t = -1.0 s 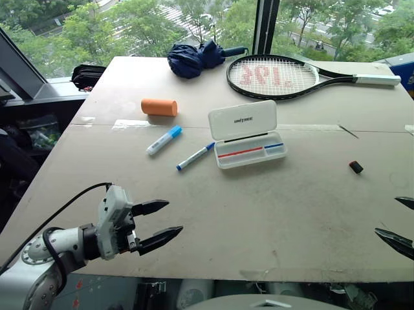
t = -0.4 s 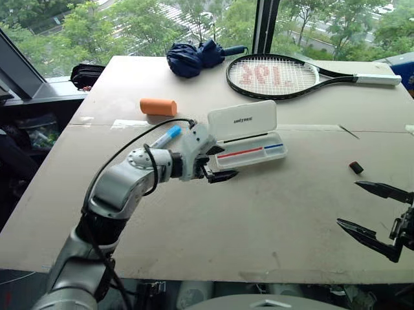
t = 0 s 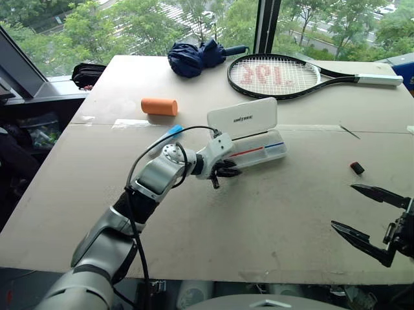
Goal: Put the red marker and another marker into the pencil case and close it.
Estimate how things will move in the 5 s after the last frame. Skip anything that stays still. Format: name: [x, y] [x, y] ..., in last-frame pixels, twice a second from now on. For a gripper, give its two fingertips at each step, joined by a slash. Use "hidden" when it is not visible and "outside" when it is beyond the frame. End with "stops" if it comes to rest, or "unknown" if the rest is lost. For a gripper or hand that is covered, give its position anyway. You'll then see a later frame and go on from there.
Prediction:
white plastic pencil case: [246, 134] [267, 151] [268, 158] [265, 158] stops
thin marker with dark blue cap: hidden [196, 156] [196, 156] hidden [196, 156] [218, 158] [245, 161] [260, 169] stops
light blue highlighter: [164, 140] [164, 140] [164, 140] [164, 140] [164, 140] [164, 140] [164, 140] [164, 140] [165, 140] [180, 141] [230, 156]
left gripper: [237, 164]/[243, 172] [246, 176]/[248, 181] [245, 183]/[246, 188] [240, 166]/[243, 185] [185, 151]/[195, 162] [212, 155]/[219, 164] [241, 157]/[244, 165] [259, 157]/[258, 176] [178, 129]/[190, 141] [176, 138]/[186, 148] [225, 151]/[228, 163]
right gripper: [350, 185]/[331, 222] [355, 200]/[332, 236] [360, 211]/[337, 246] [370, 203]/[348, 238] [317, 178]/[303, 220] [328, 188]/[311, 228] [344, 201]/[323, 237] [354, 208]/[329, 243] [336, 194]/[314, 231] [330, 192]/[310, 229] [342, 205]/[318, 239]

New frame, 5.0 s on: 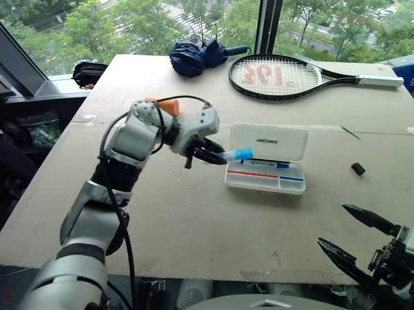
white plastic pencil case: [265, 158] [265, 158] [265, 158] [265, 158] [265, 158] [265, 158] [265, 158] [265, 158] [265, 158] [265, 158] [263, 175]
light blue highlighter: [230, 156] [257, 177] [253, 181] [253, 181] [253, 181] [253, 181] [253, 181] [253, 181] [253, 181] [253, 181] hidden
small black and red eraser: [356, 167] [356, 167] [356, 167] [356, 167] [358, 166] [348, 166] [298, 176] [287, 185] [282, 186] [281, 186] hidden
left gripper: [225, 151]/[228, 163] [253, 170]/[256, 183] [257, 167]/[257, 194] [243, 171]/[242, 203] [242, 175]/[246, 209] [238, 178]/[245, 213] [220, 178]/[227, 213] [214, 177]/[223, 213] [210, 181]/[220, 216] [202, 183]/[216, 218] [202, 186]/[215, 221]
right gripper: [342, 205]/[318, 239] [354, 211]/[330, 246] [354, 214]/[329, 250] [386, 181]/[350, 198] [367, 170]/[353, 179] [346, 165]/[345, 169] [295, 173]/[295, 179] [292, 172]/[290, 178] [317, 125]/[315, 129] [287, 125]/[289, 128] [266, 177]/[265, 181]

